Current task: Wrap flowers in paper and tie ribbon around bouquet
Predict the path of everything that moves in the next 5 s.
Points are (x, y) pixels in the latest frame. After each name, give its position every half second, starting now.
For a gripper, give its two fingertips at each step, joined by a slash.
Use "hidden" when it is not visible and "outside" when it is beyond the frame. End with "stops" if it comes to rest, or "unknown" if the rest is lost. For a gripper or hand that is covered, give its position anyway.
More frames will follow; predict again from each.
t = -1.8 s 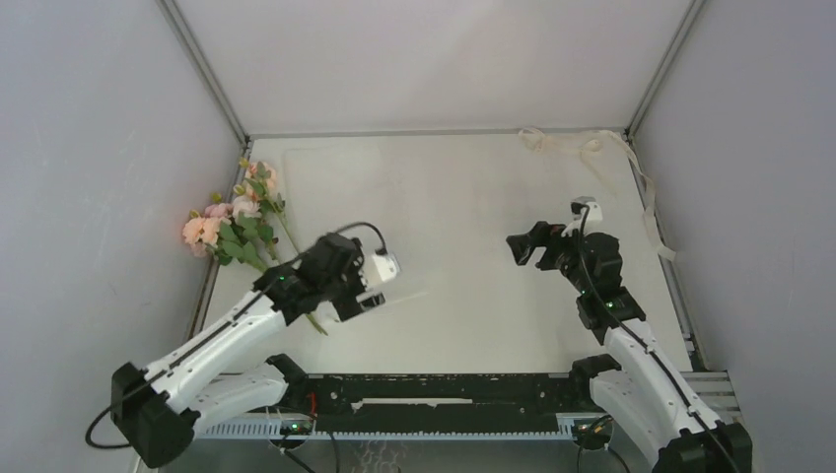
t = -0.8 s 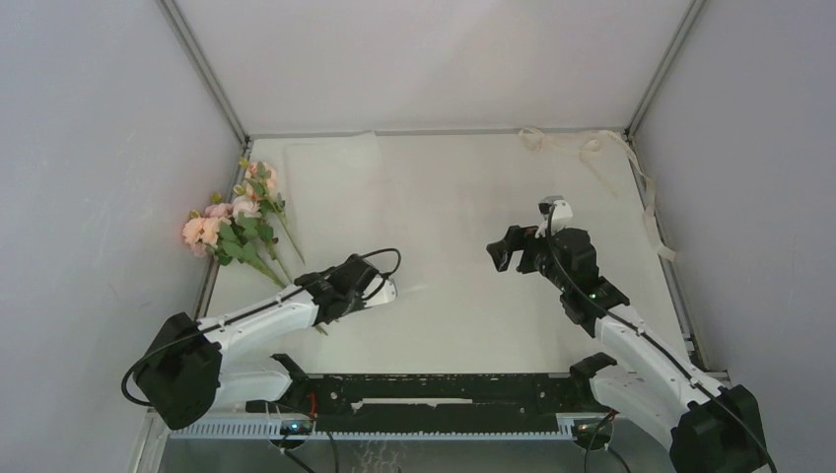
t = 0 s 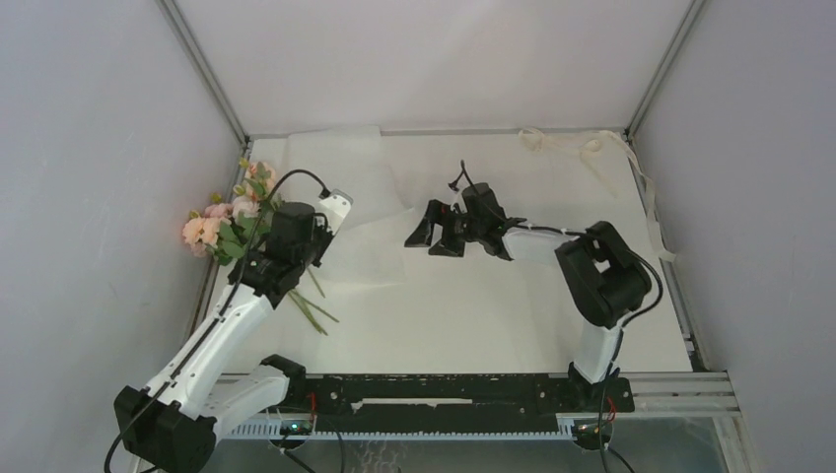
translucent white wrapping paper: (345, 210) (342, 209) (341, 209) (341, 209) (344, 204) (402, 200) (457, 224) (465, 246) stops
robot's left gripper: (315, 236)/(315, 236) (308, 216)/(308, 216) (298, 214)/(298, 214) (302, 213)/(302, 213) (299, 213)/(299, 213) (352, 203)/(352, 203) (362, 207)/(362, 207) (378, 244)/(390, 276) (370, 261)/(375, 292) (364, 275)/(369, 307) (372, 278)/(372, 310)
robot's right gripper: (407, 244)/(428, 252) (389, 249)/(409, 260) (374, 271)/(397, 267) (334, 297)/(349, 265) (360, 253)/(360, 253) (448, 235)/(448, 235) (466, 295)/(466, 295) (430, 307)/(430, 307) (414, 331)/(422, 317) (413, 329)/(430, 305) (445, 321)/(469, 312)

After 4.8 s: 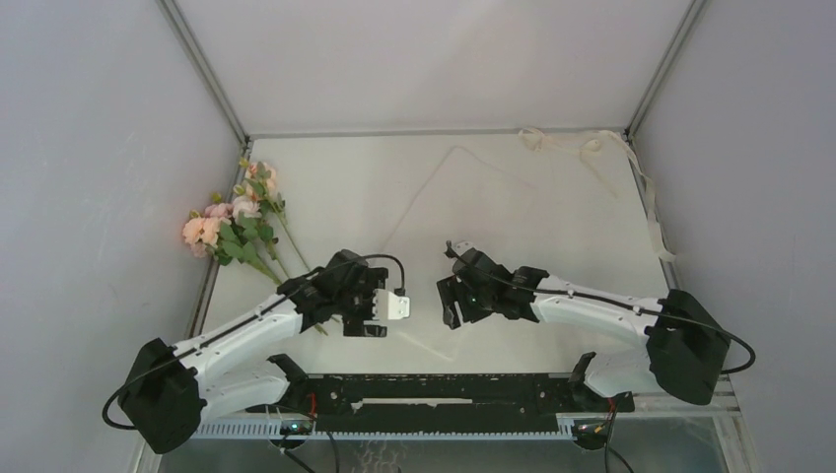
translucent white wrapping paper: (464, 247) (464, 240) (462, 230) (433, 220) (423, 220) (414, 220) (404, 209) (412, 208) (422, 226) (424, 234) (423, 236)
robot's left gripper: (373, 286)/(372, 323) (372, 276)/(372, 285) (362, 230)/(362, 230) (333, 216)/(333, 216) (318, 222)/(318, 222) (315, 220)/(315, 220) (309, 221)/(309, 221) (314, 245)/(321, 231) (279, 248)/(303, 238) (286, 231)/(301, 226) (284, 232)/(295, 227)
robot's right gripper: (446, 320)/(469, 309) (448, 313)/(472, 305) (496, 255)/(520, 258) (519, 220)/(540, 230) (514, 207)/(531, 219) (503, 186)/(512, 198) (513, 191)/(513, 191) (549, 201)/(549, 201) (581, 216)/(581, 216) (567, 212)/(574, 215) (556, 209)/(562, 211)

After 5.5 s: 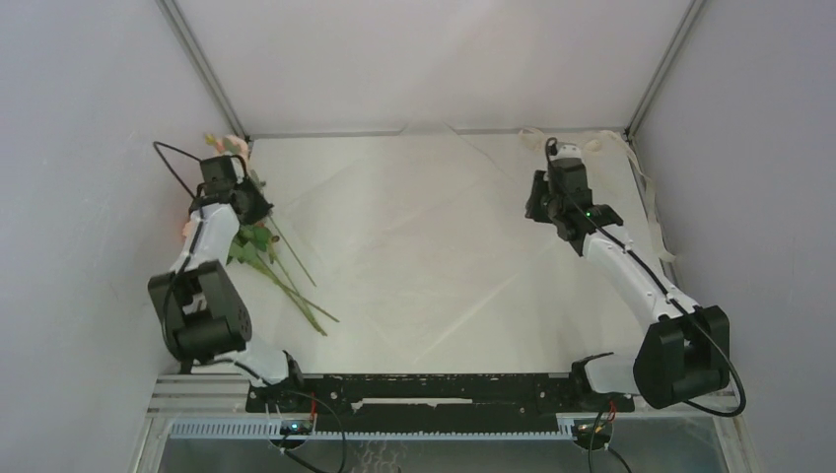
peach flower stem: (255, 191) (293, 156) (378, 144) (419, 166) (418, 184) stops
peach flower stem with bud: (239, 261) (239, 261) (239, 261) (239, 261) (238, 261) (258, 232) (296, 180) (313, 162) (435, 153) (448, 188) (447, 191)
robot's left gripper: (271, 212)/(271, 212) (318, 185)/(318, 185) (316, 196)/(337, 187) (215, 255)/(247, 235) (239, 266)/(251, 257) (230, 236)/(230, 236) (283, 173)/(283, 173) (328, 179)/(329, 179) (256, 222)/(285, 208) (275, 255)/(291, 247) (286, 253)/(286, 253)
robot's right gripper: (526, 206)/(535, 207) (340, 228)/(361, 209) (354, 218)/(354, 218) (424, 211)/(436, 211) (418, 216)/(439, 214) (423, 218)/(444, 215) (343, 232)/(362, 213) (323, 213)/(325, 211) (433, 185)/(433, 185) (434, 212)/(455, 209) (436, 204)/(459, 200)

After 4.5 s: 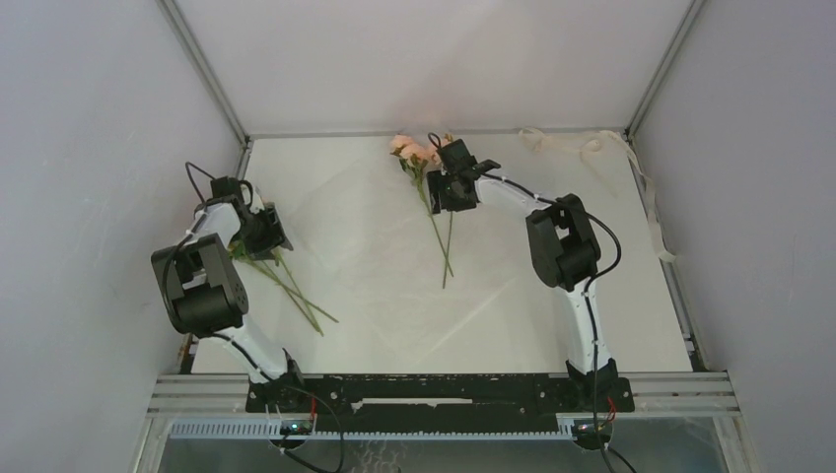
pale pink flower stem: (270, 242) (278, 239) (298, 213) (319, 188) (339, 162) (452, 176) (496, 184) stops
pink flower stem: (248, 259) (247, 261) (247, 261) (247, 261) (247, 261) (247, 261) (247, 261) (224, 250) (279, 206) (354, 170) (404, 178)
robot's left gripper: (275, 256)/(291, 248) (287, 252)/(287, 252) (288, 188)/(288, 188) (329, 190)/(329, 190) (312, 201)/(333, 194) (234, 260)/(258, 237) (238, 269)/(246, 260) (223, 250)/(223, 250) (265, 179)/(265, 179) (348, 173)/(348, 173) (238, 254)/(262, 230)
robot's right gripper: (434, 212)/(456, 209) (436, 206)/(459, 201) (346, 236)/(366, 214) (320, 216)/(320, 216) (344, 211)/(344, 211) (426, 198)/(456, 195) (423, 211)/(455, 204) (422, 214)/(455, 207) (371, 228)/(395, 212) (336, 211)/(337, 210) (412, 194)/(432, 192)

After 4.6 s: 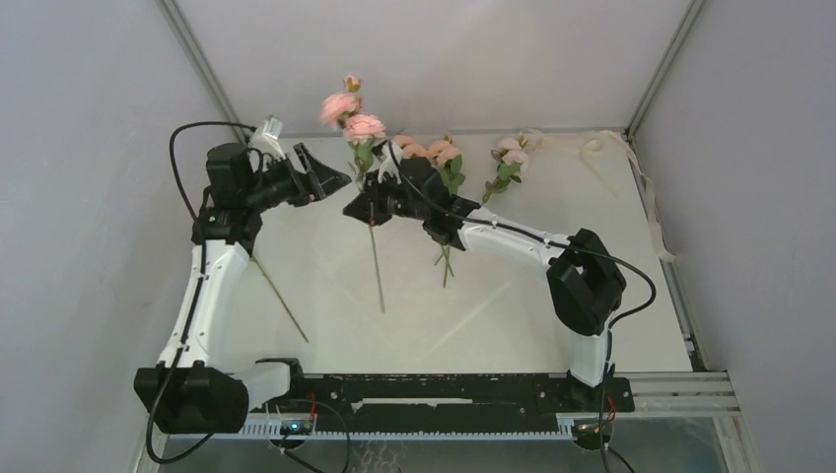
pale pink flower stem: (492, 184) (492, 184) (492, 184) (492, 184) (492, 184) (492, 184) (492, 184) (497, 181) (493, 176) (423, 175) (422, 175)
pink flower stem: (363, 166) (420, 182) (432, 186) stops
pink flower stem with bud: (247, 251) (247, 251) (241, 239) (288, 177) (349, 163) (458, 170) (462, 173) stops
robot's left gripper: (328, 182)/(347, 177) (244, 268)/(268, 245) (255, 249)/(255, 249) (295, 177)/(295, 177) (323, 188)/(344, 181) (301, 247)/(324, 227) (314, 257)/(334, 235) (328, 254)/(329, 252) stops
robot's right gripper: (349, 208)/(349, 208) (418, 202)/(449, 199) (418, 212)/(452, 204) (332, 232)/(353, 212) (349, 212)/(349, 212) (427, 198)/(456, 198) (474, 200)/(499, 204) (486, 208)/(486, 208) (489, 192)/(489, 192) (432, 196)/(450, 196) (457, 204)/(466, 204)

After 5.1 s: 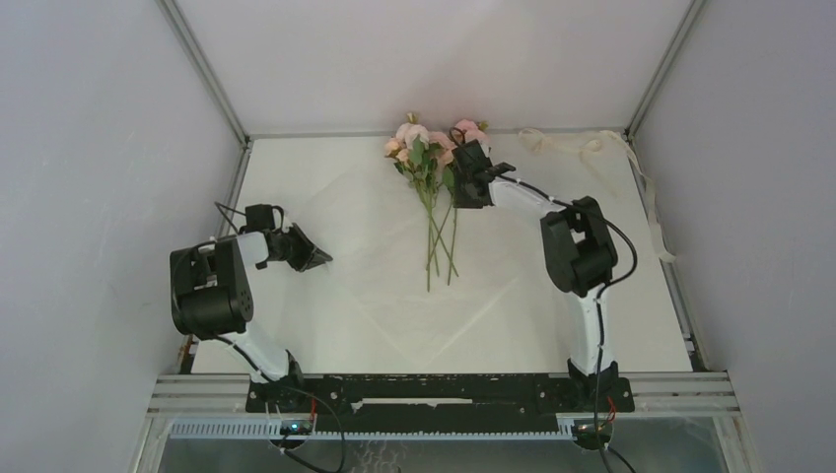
robot's left gripper: (330, 258)/(330, 258) (330, 258)/(330, 258) (316, 263)/(329, 247) (346, 236)/(369, 257) (387, 316)/(381, 351) (394, 304)/(390, 333) (393, 318)/(393, 318) (406, 306)/(406, 306) (412, 264)/(412, 264) stops
robot's right gripper: (458, 205)/(465, 205) (452, 219)/(460, 219) (447, 299)/(463, 293) (456, 343)/(479, 338) (431, 327)/(448, 331) (427, 317)/(442, 323) (450, 293)/(468, 297) (451, 216)/(465, 217) (471, 229)/(483, 232) (464, 247)/(483, 252) (460, 262)/(478, 264)

